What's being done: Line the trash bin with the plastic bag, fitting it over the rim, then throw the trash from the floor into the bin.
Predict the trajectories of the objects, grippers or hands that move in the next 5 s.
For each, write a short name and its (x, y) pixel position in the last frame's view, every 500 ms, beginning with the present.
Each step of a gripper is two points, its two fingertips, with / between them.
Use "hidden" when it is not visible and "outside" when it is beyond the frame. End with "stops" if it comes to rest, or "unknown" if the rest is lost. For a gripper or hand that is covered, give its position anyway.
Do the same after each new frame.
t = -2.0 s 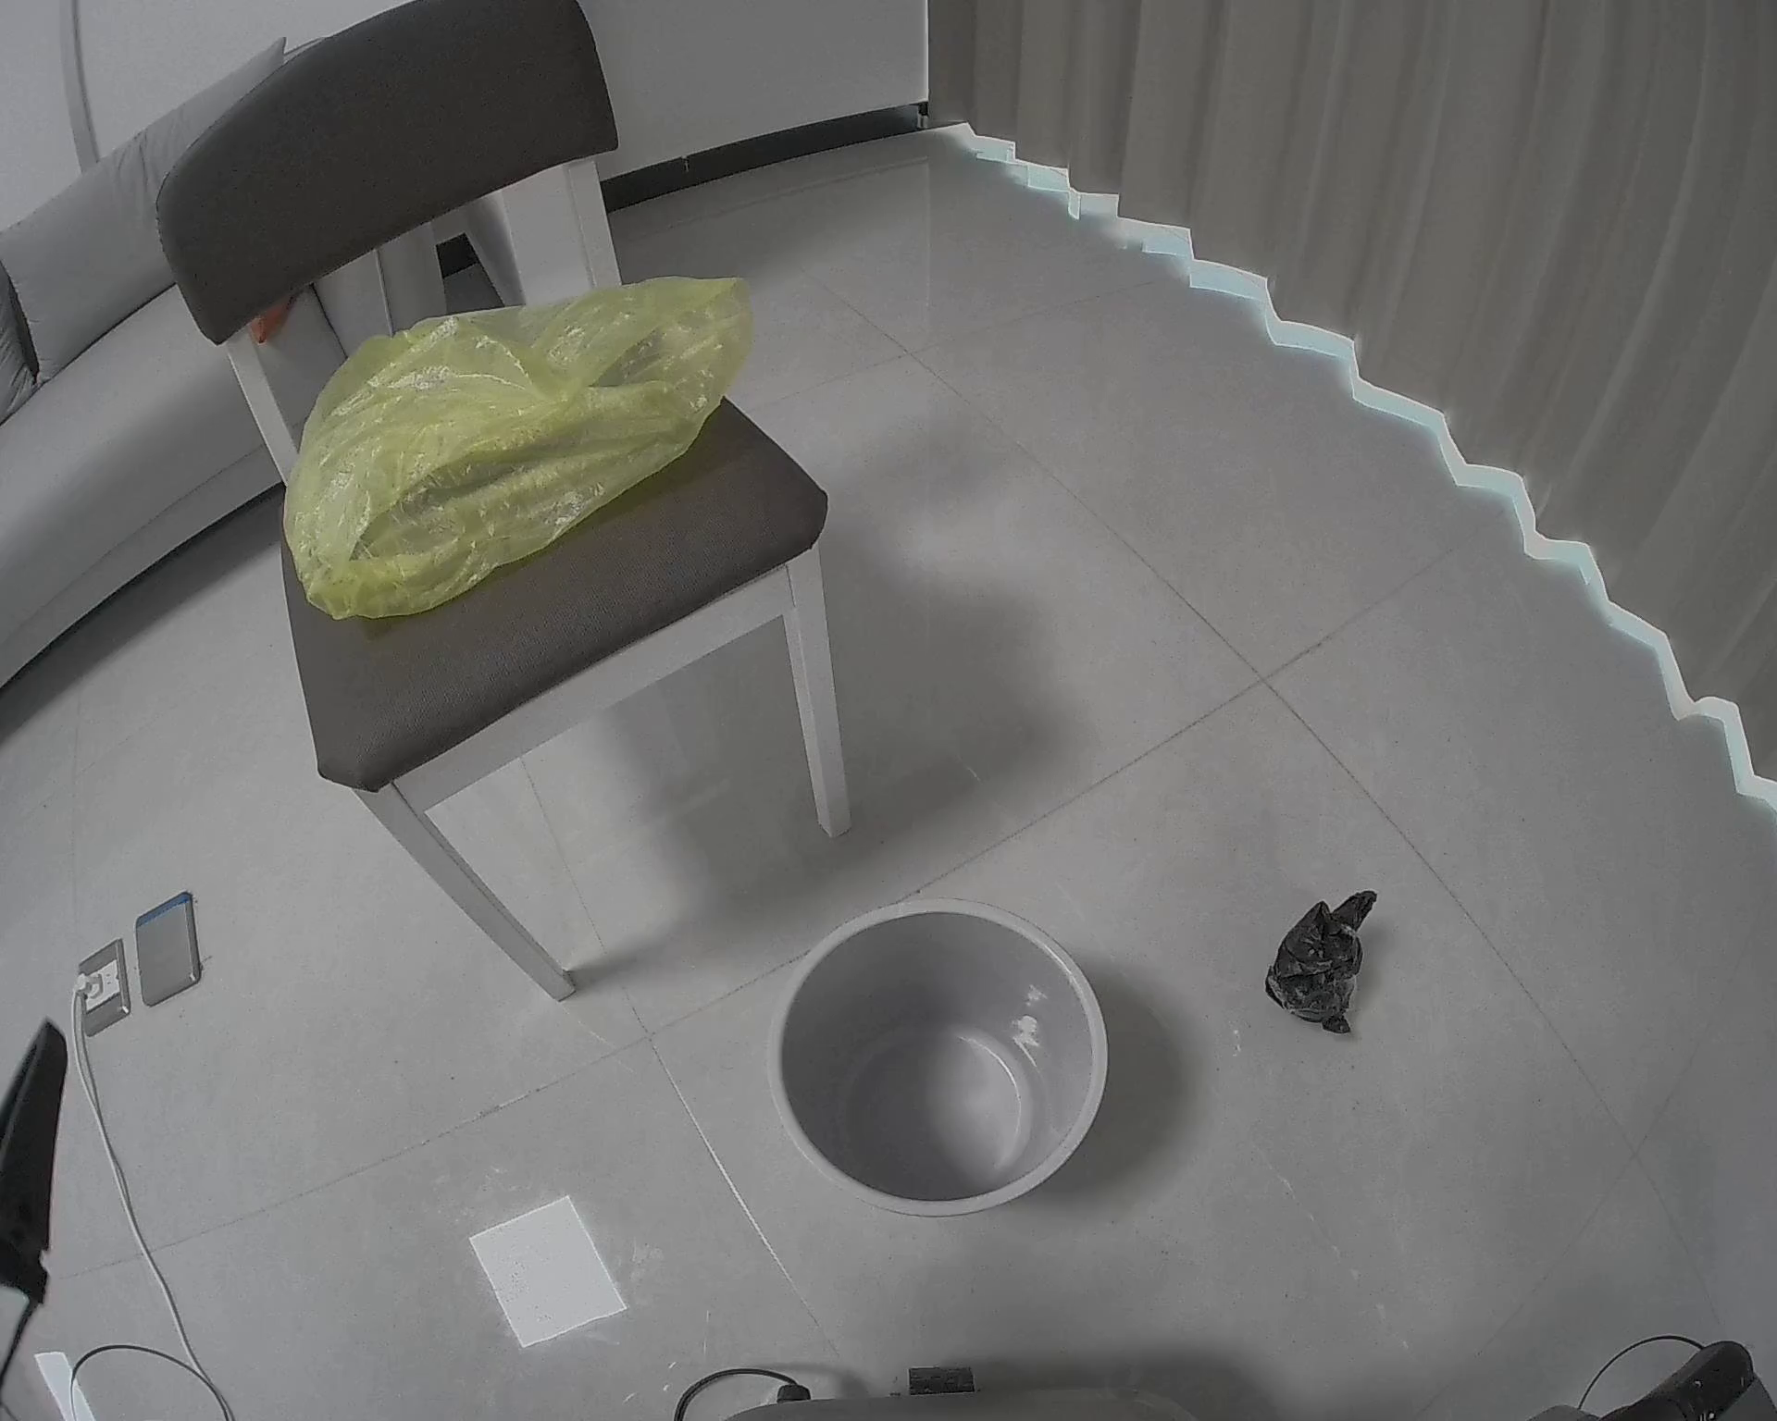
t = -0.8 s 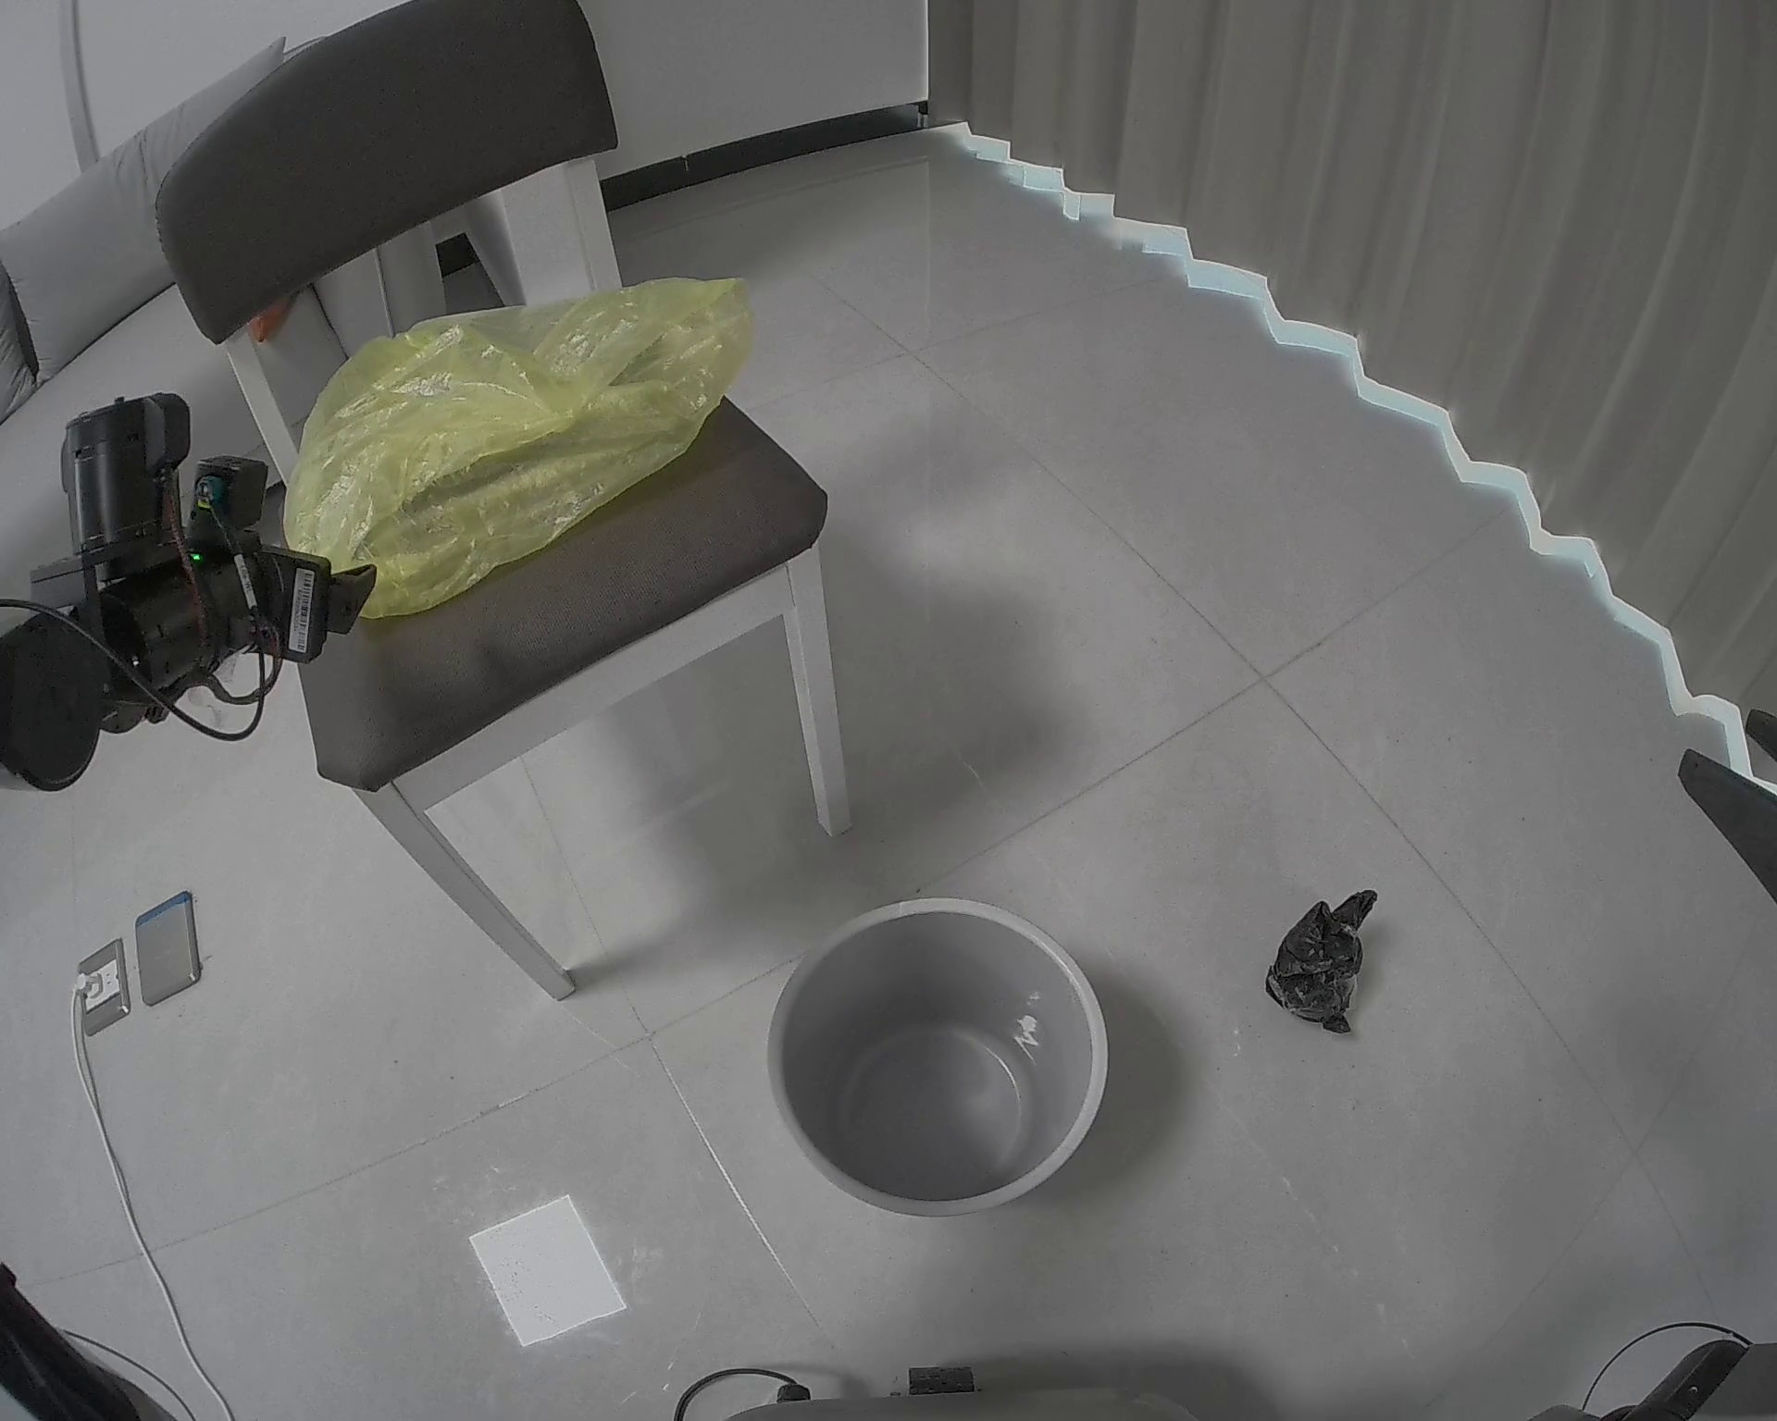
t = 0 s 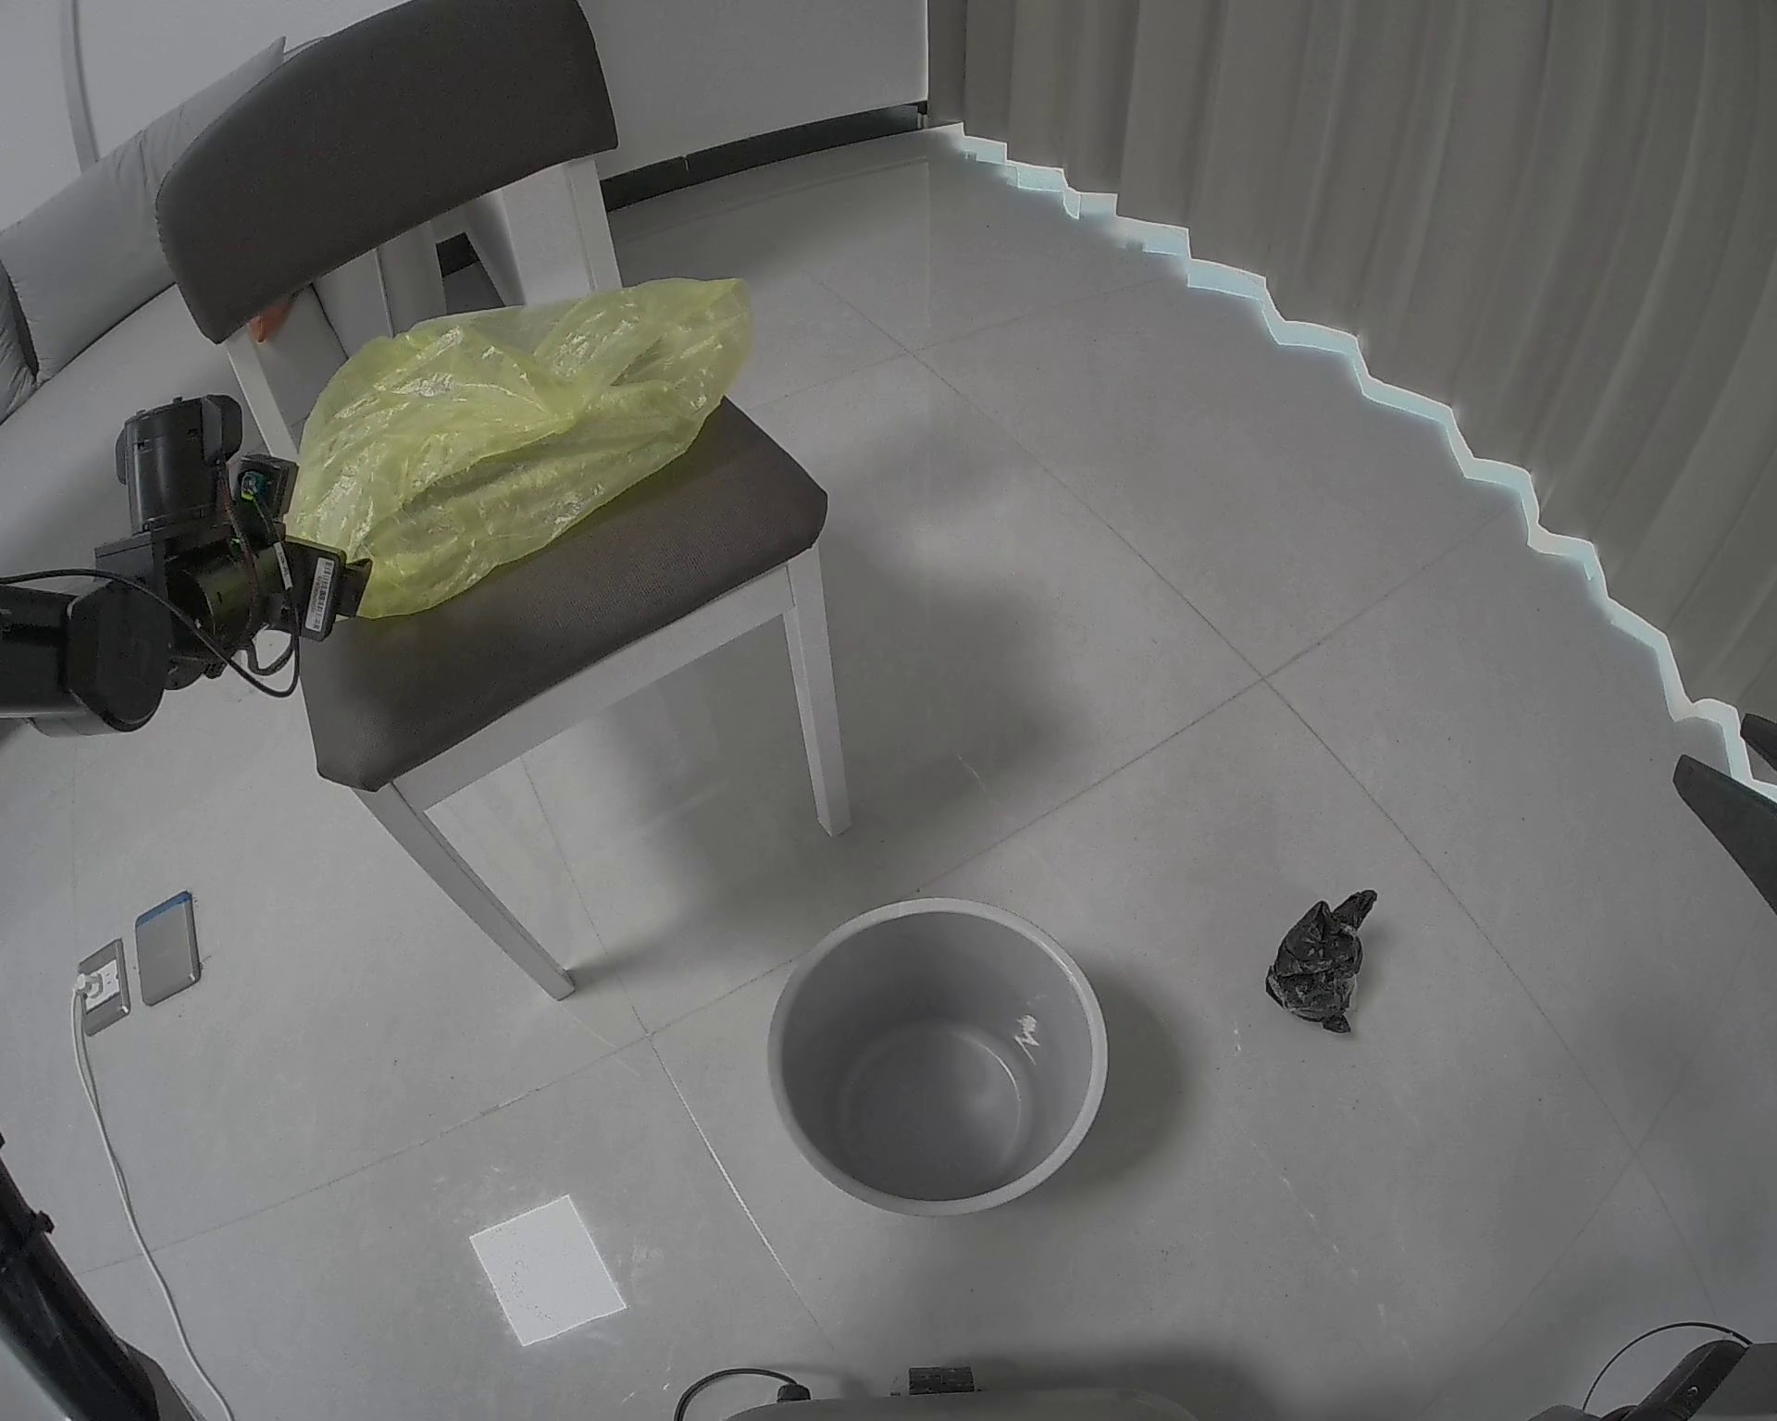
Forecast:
yellow plastic bag: (505, 439) (497, 447) (522, 416) (529, 482) (536, 547) (730, 517) (875, 534) (944, 621) (991, 567) (1033, 527) (1064, 575)
robot's left gripper: (244, 545)/(358, 579) (303, 578)/(308, 579) (339, 478)/(345, 480) (368, 366)/(376, 369) (457, 271)/(465, 277) (644, 302)/(655, 311) (891, 350)/(905, 364) (959, 284)/(974, 297) (974, 229)/(990, 241) (965, 142)/(982, 152) (882, 227)/(898, 234)
robot's right gripper: (1688, 759)/(1748, 724) (1676, 769)/(1739, 732) (1684, 750)/(1745, 717) (1729, 678)/(1774, 648) (1761, 532)/(1775, 515) (1533, 351)/(1586, 372) (1281, 399)/(1386, 428) (1269, 604)/(1372, 612) (1299, 759)/(1398, 727) (1324, 814)/(1354, 799) (1390, 812)/(1394, 809)

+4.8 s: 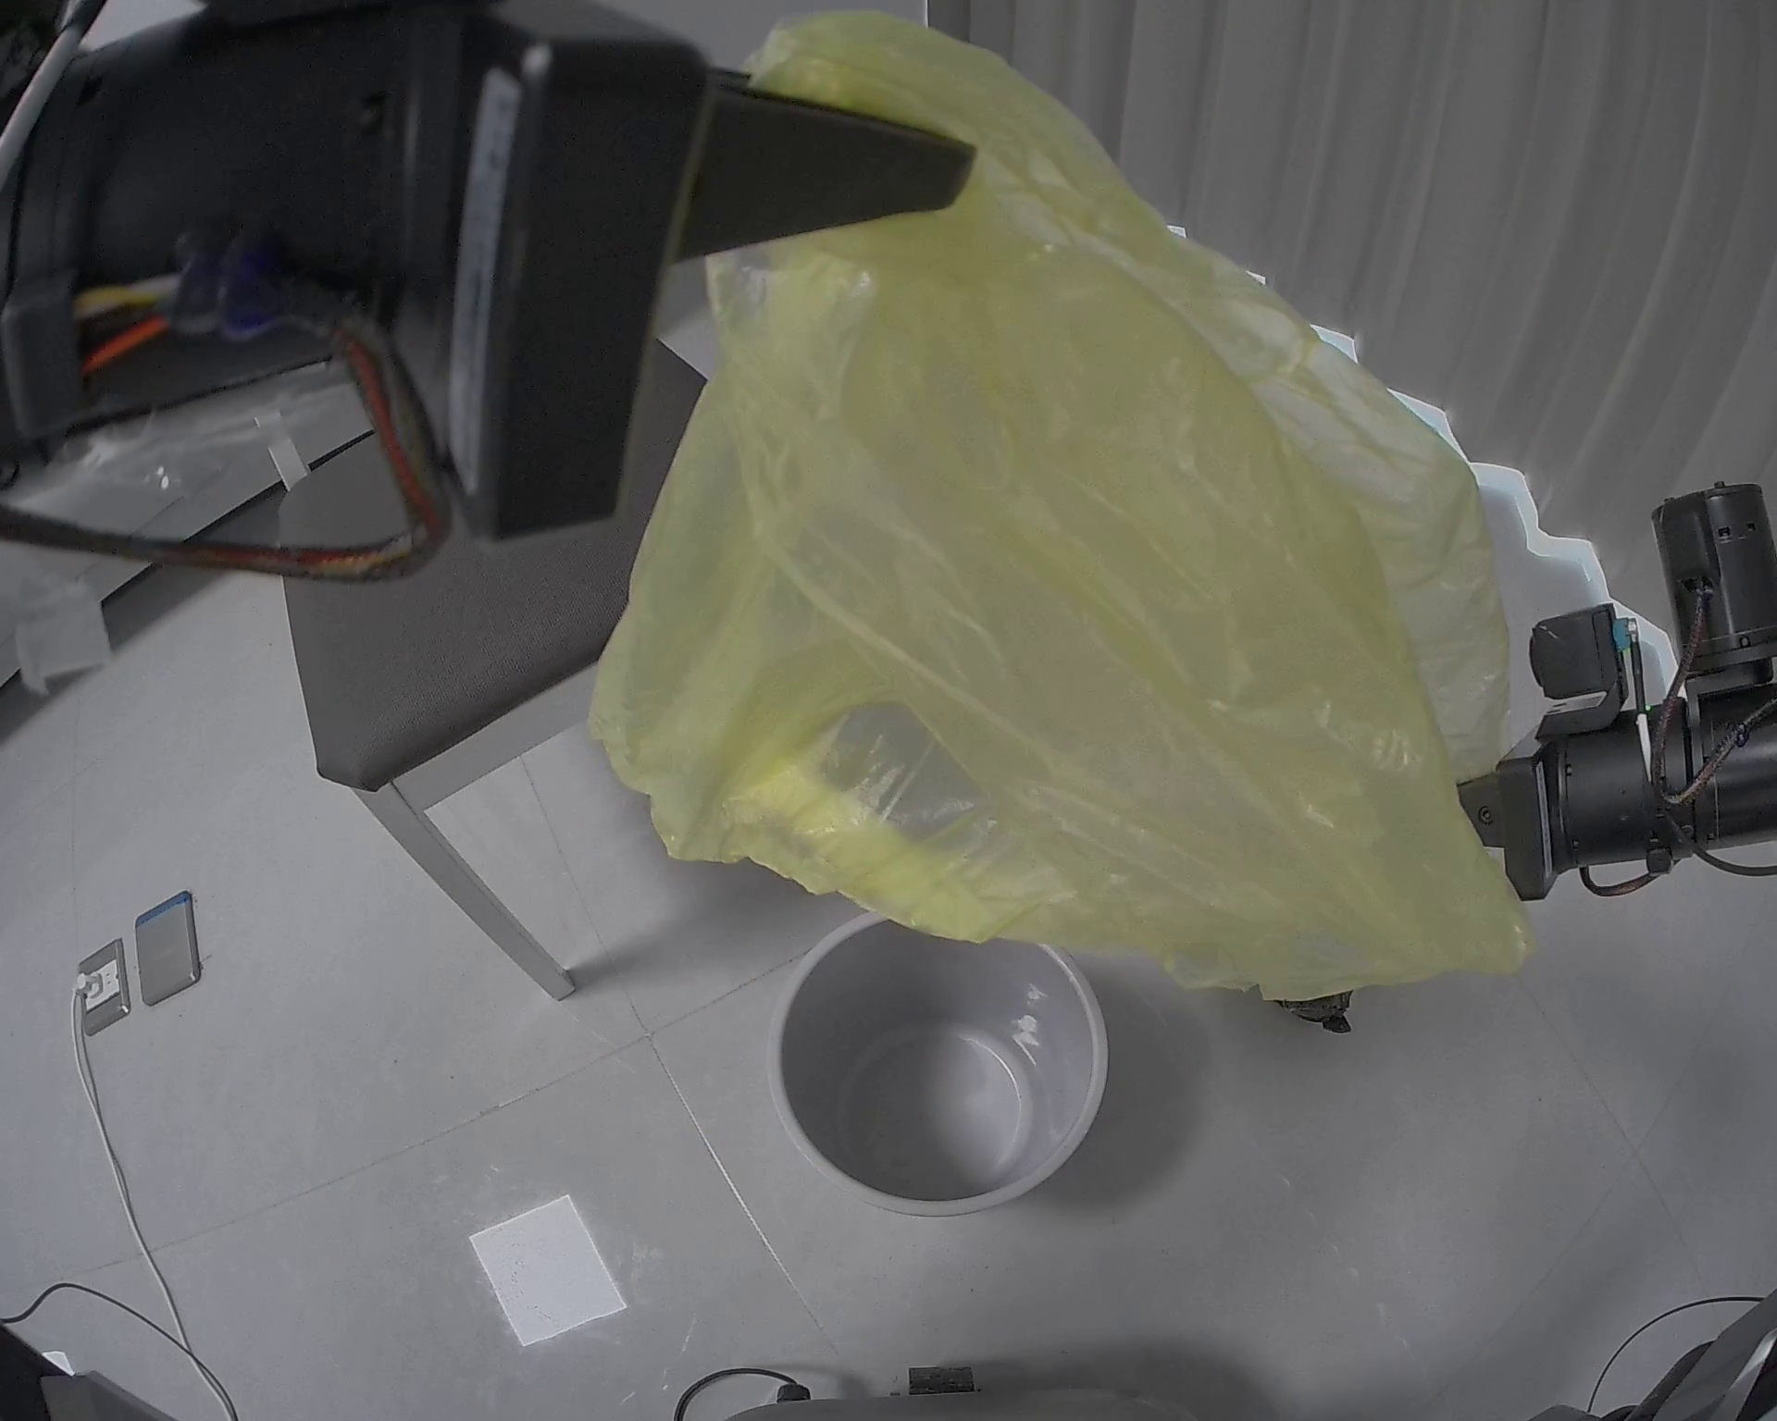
yellow plastic bag: (1061, 541) (1069, 625) (1013, 796) (1013, 909) (1008, 999) (994, 1056) (988, 1098) (994, 1115) (1000, 1132) (977, 1148) (974, 1092)
robot's left gripper: (934, 178)/(950, 188) (792, 373)/(807, 374) (637, 663)/(647, 664) (716, 819)/(725, 820) (798, 928)/(806, 928) (763, 1000)/(769, 1000) (756, 1104)/(763, 1105) (745, 1090)/(751, 1091) (732, 1113)/(738, 1114) (736, 1151)/(742, 1152) (727, 1052)/(733, 1053)
robot's right gripper: (1376, 816)/(1380, 813) (1386, 815)/(1391, 812) (1360, 844)/(1366, 841) (1287, 927)/(1292, 925) (1215, 972)/(1221, 970) (1181, 1012)/(1186, 1009) (1181, 1121)/(1187, 1118) (1208, 1135)/(1214, 1132) (1225, 1125)/(1231, 1121) (1168, 1153)/(1174, 1150) (1151, 1043)/(1157, 1041)

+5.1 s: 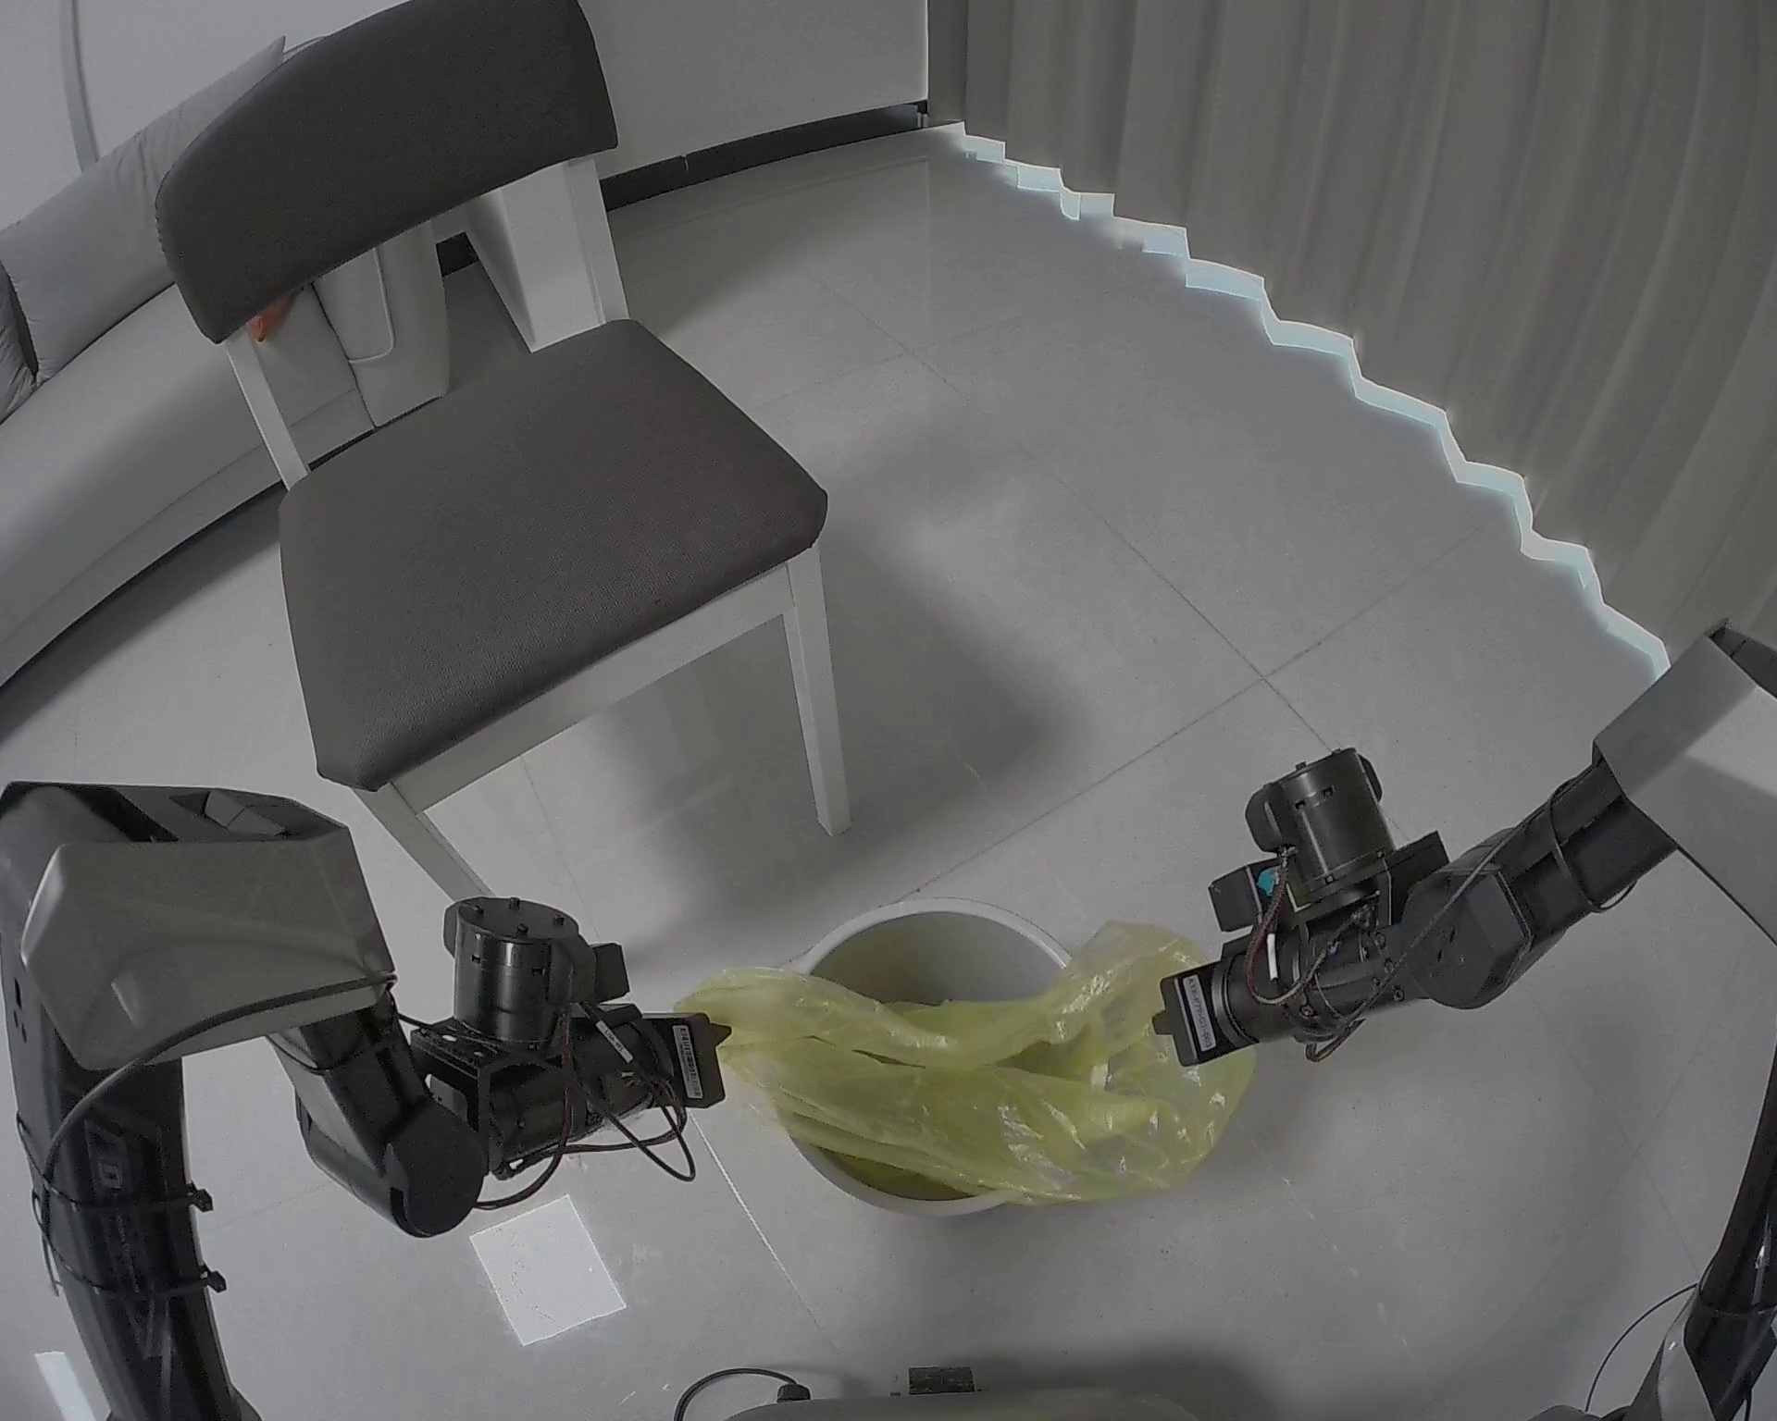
yellow plastic bag: (975, 1077) (980, 1110) (982, 1142) (982, 1146) (985, 1125) (982, 1129) (979, 1133) (977, 1134) (975, 1120) (968, 1089) (962, 1058)
robot's left gripper: (723, 1031)/(729, 1031) (706, 1076)/(712, 1077) (698, 1132)/(704, 1133) (727, 1121)/(733, 1121) (732, 1102)/(738, 1103) (697, 1108)/(788, 1116) (677, 1116)/(791, 1132) (672, 1115)/(787, 1132) (667, 1108)/(781, 1123) stops
robot's right gripper: (1159, 1020)/(1165, 1018) (1195, 1067)/(1201, 1065) (1218, 1144)/(1224, 1141) (1169, 1126)/(1175, 1124) (1158, 1125)/(1244, 1091) (1137, 1053)/(1250, 985) (989, 1094)/(1078, 976) (991, 1136)/(1056, 1025) (1024, 1033)/(1028, 1027) (1014, 915)/(1018, 910) (991, 876)/(995, 871)

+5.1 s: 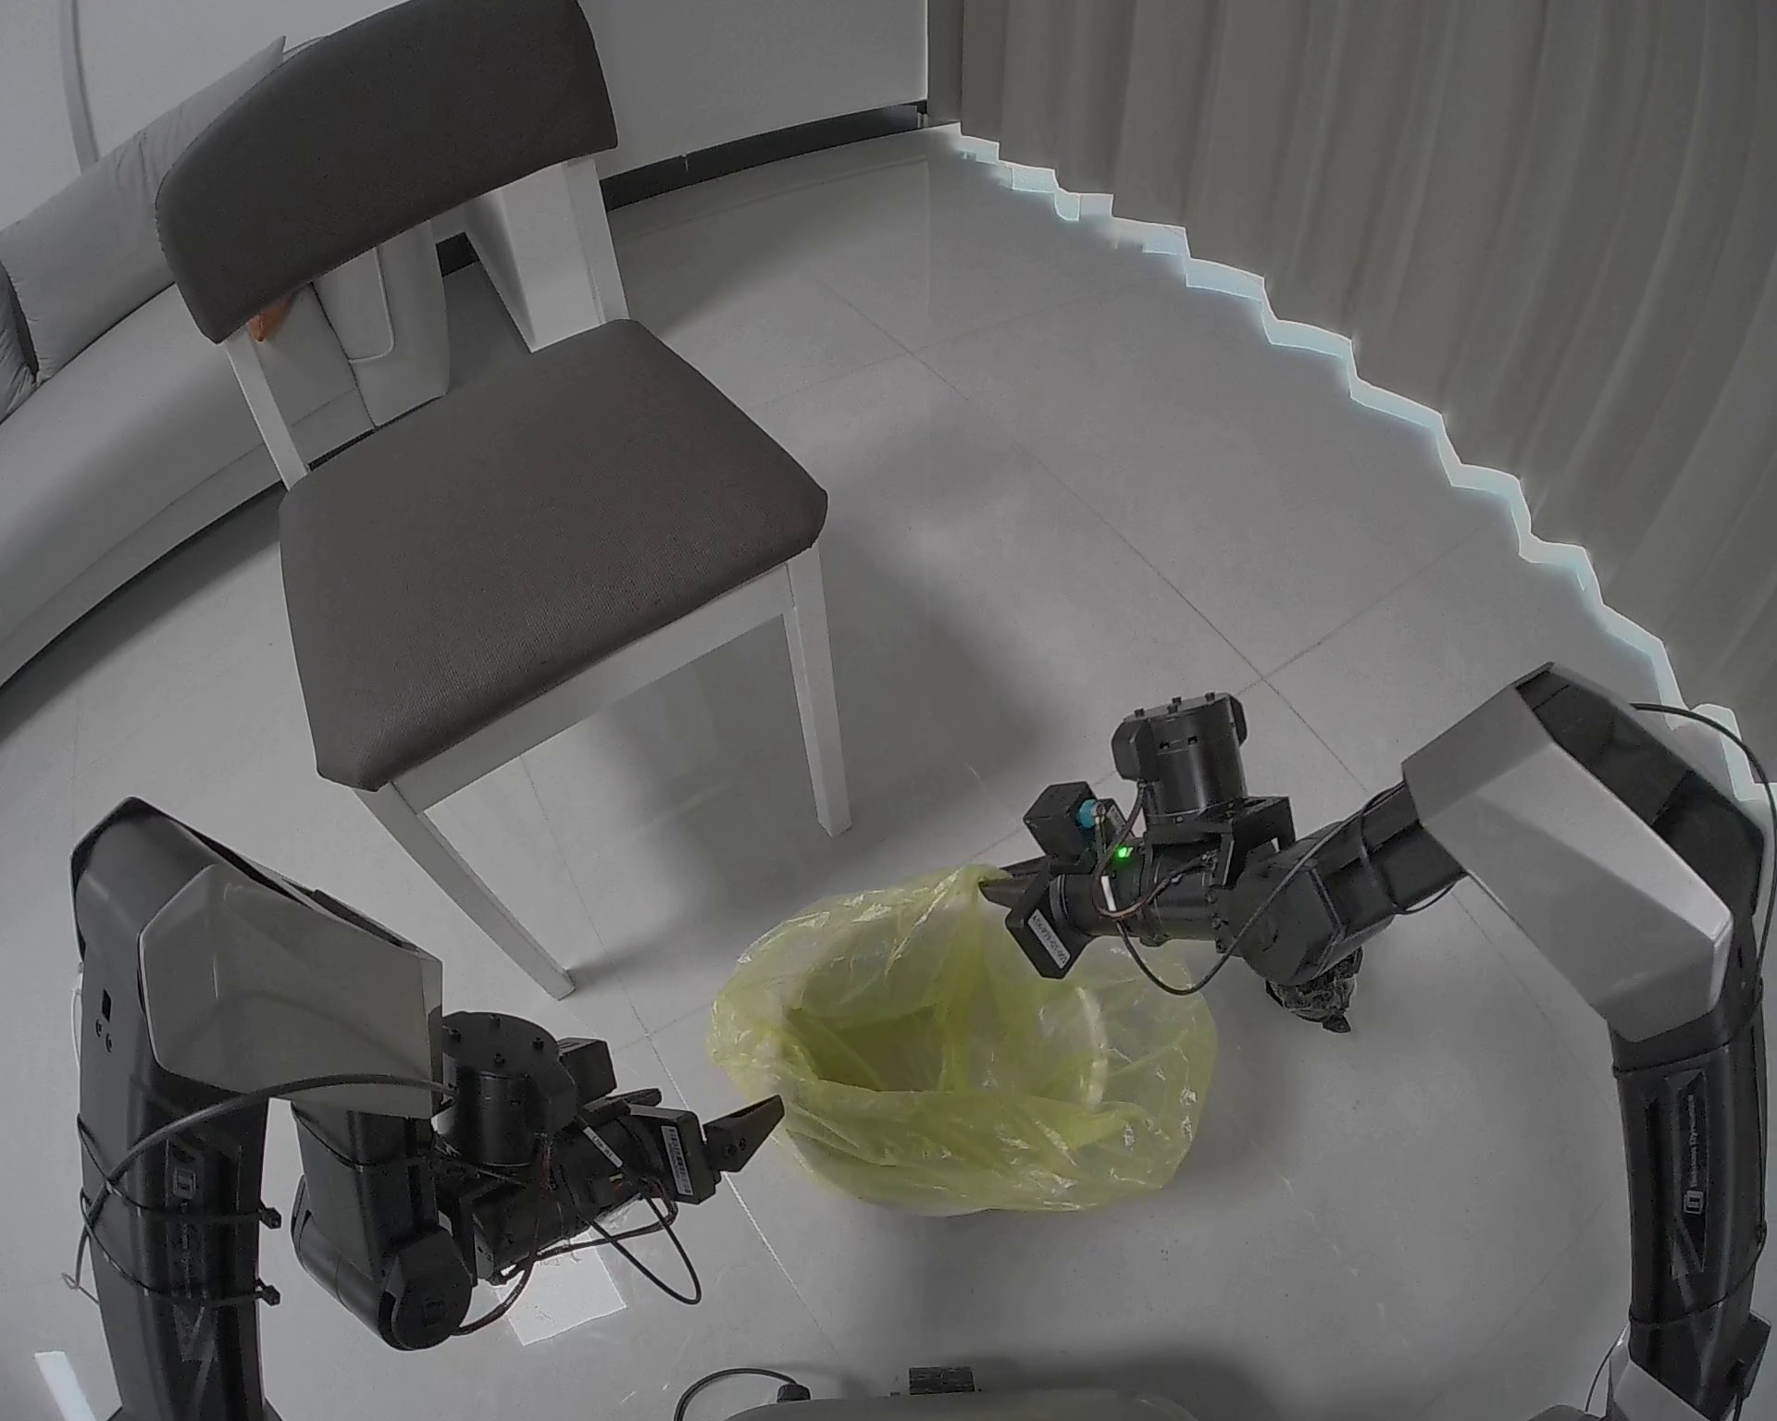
robot's right gripper: (985, 889)/(988, 885) (963, 917)/(1047, 829) (1110, 970)/(1196, 890) (1156, 1041)/(1251, 975) (1147, 1069)/(1171, 1054) (1134, 1087)/(1139, 1084) (1107, 1102)/(1119, 1094) (1105, 1099)/(1196, 1036) (1107, 963)/(1203, 904) (994, 947)/(1089, 890) (1044, 913)/(1049, 910)

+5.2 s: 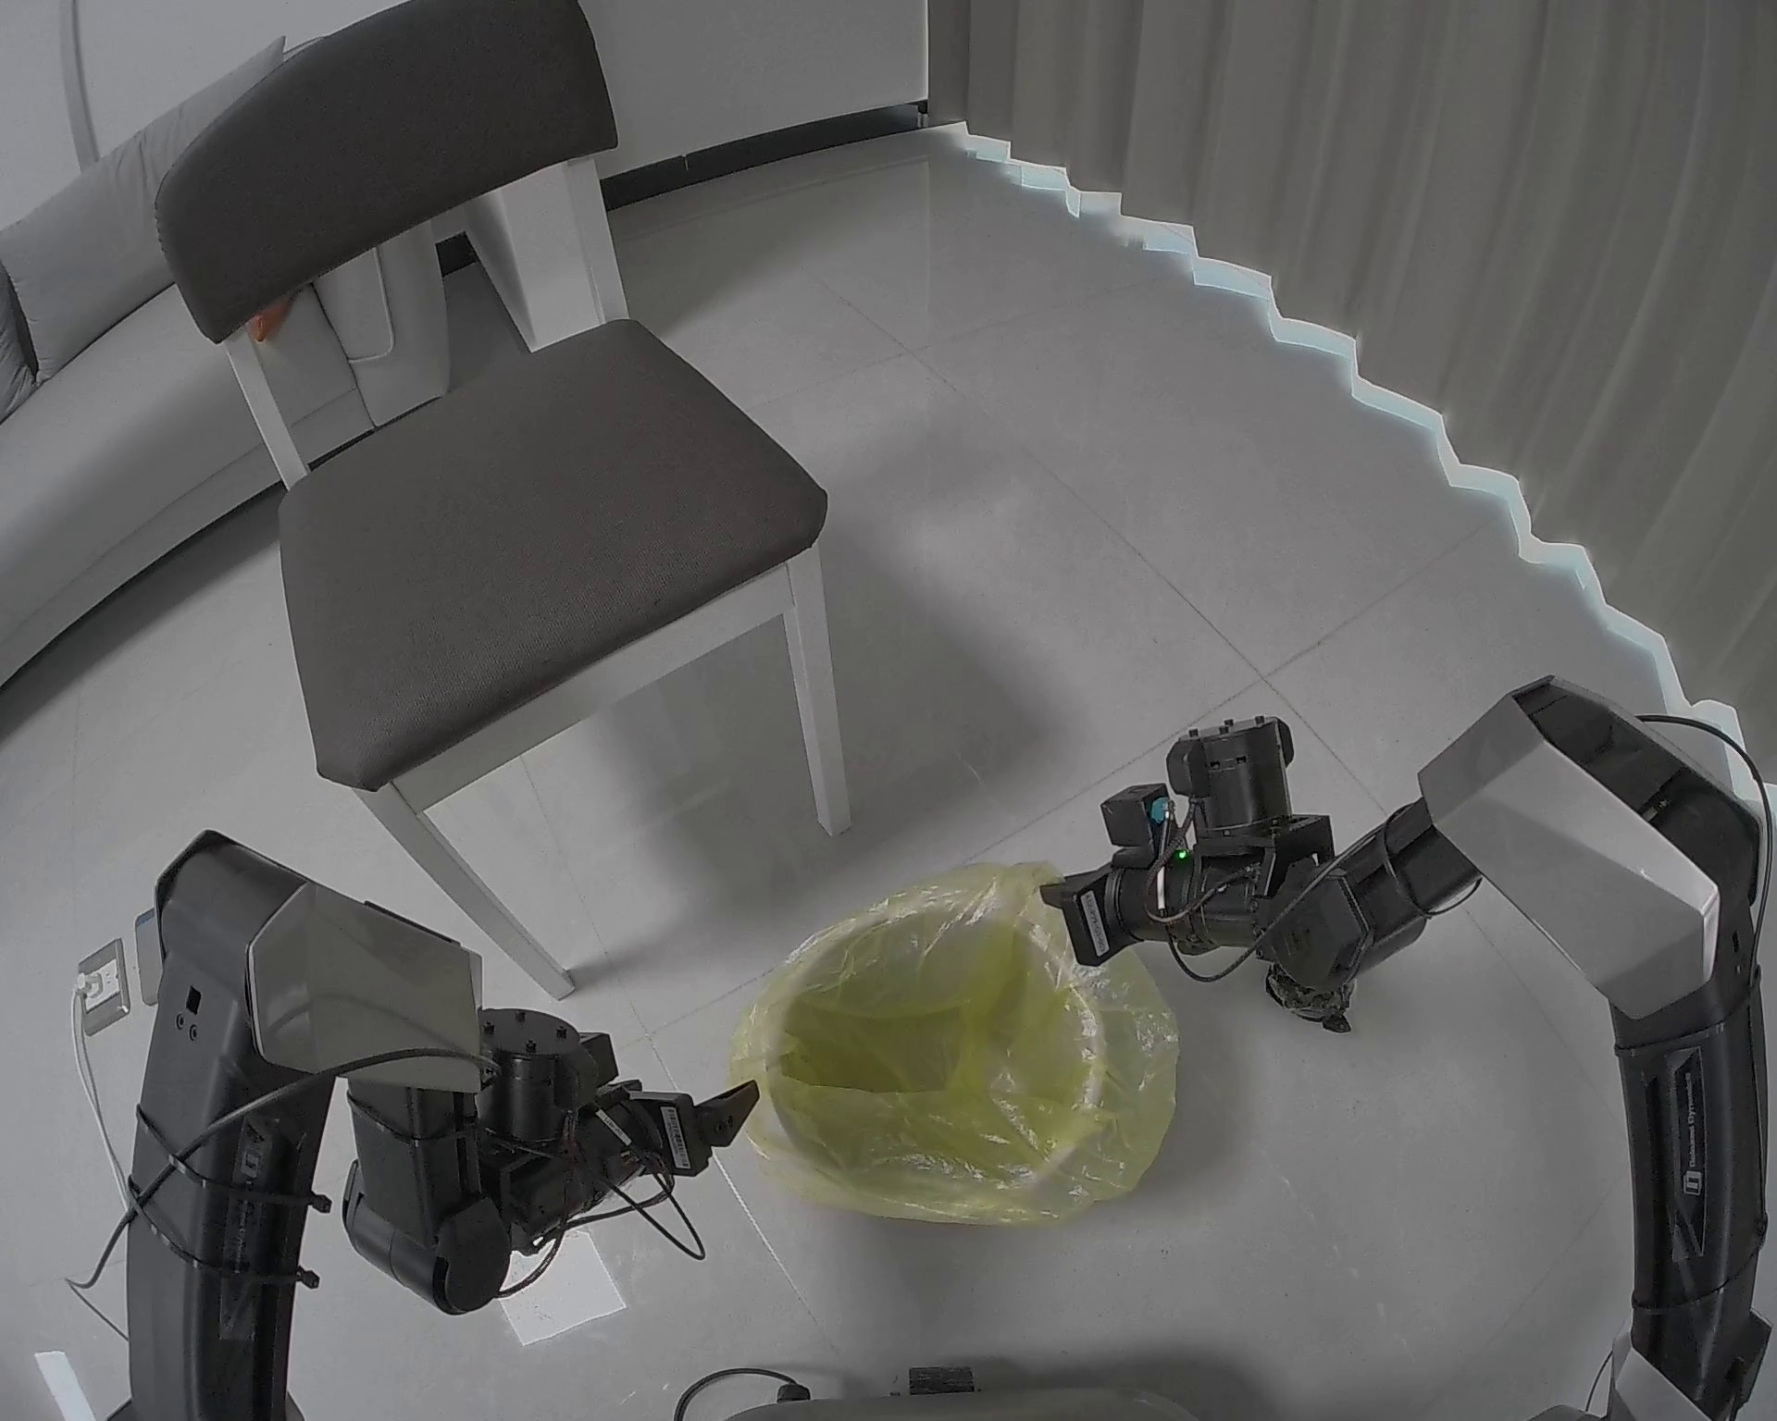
robot's right gripper: (1045, 887)/(1050, 885) (1018, 906)/(1023, 904) (1003, 887)/(1096, 838) (1027, 946)/(1124, 881) (893, 1138)/(984, 1038) (871, 1188)/(953, 1095) (904, 1185)/(908, 1181) (864, 1279)/(868, 1274) (867, 1279)/(872, 1271) (843, 1329)/(918, 1220) (890, 1243)/(982, 1125)

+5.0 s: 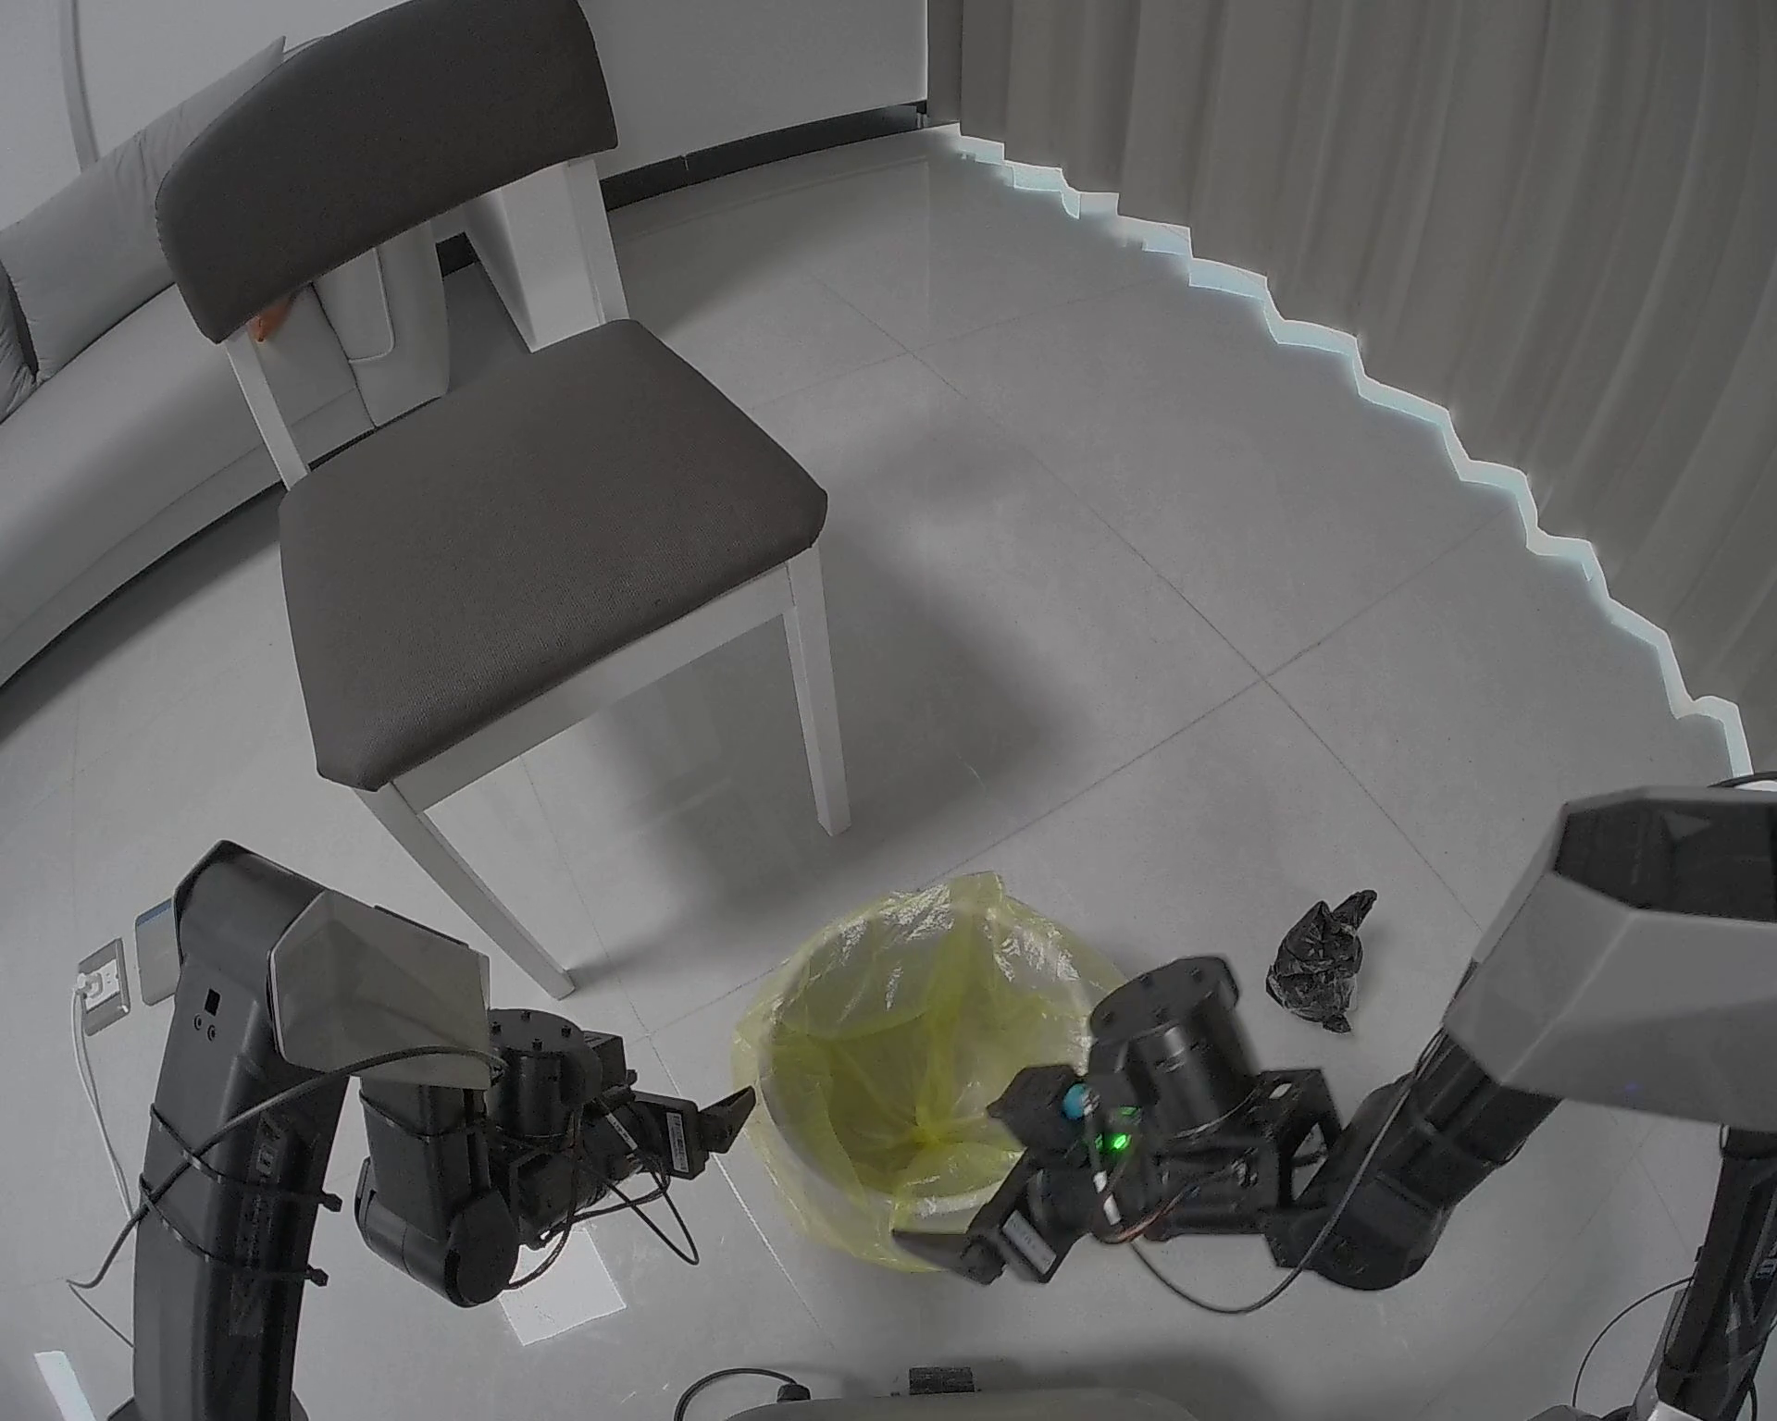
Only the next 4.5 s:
crumpled black trash: (1319, 963) hidden hidden hidden hidden (1319, 963) (1319, 963) (1319, 964) (1322, 945) (1174, 851)
robot's left gripper: (639, 1082)/(750, 1102) (645, 1079)/(758, 1104) (645, 1074)/(757, 1098) (648, 1070)/(761, 1094) (637, 1069)/(750, 1085) (606, 1081)/(721, 1097) (591, 1064)/(708, 1080) (590, 1052)/(709, 1068) (591, 1051)/(709, 1066) (585, 1031)/(705, 1045)
robot's right gripper: (903, 1226)/(997, 1110) (1137, 999)/(1233, 928) (1130, 1032)/(1219, 967) (1103, 1030)/(1186, 969) (1195, 1015)/(1277, 956) (1293, 939)/(1374, 896) (1295, 925)/(1372, 887) (1308, 939)/(1355, 915) (1342, 915)/(1346, 913) (1212, 777)/(1217, 773)

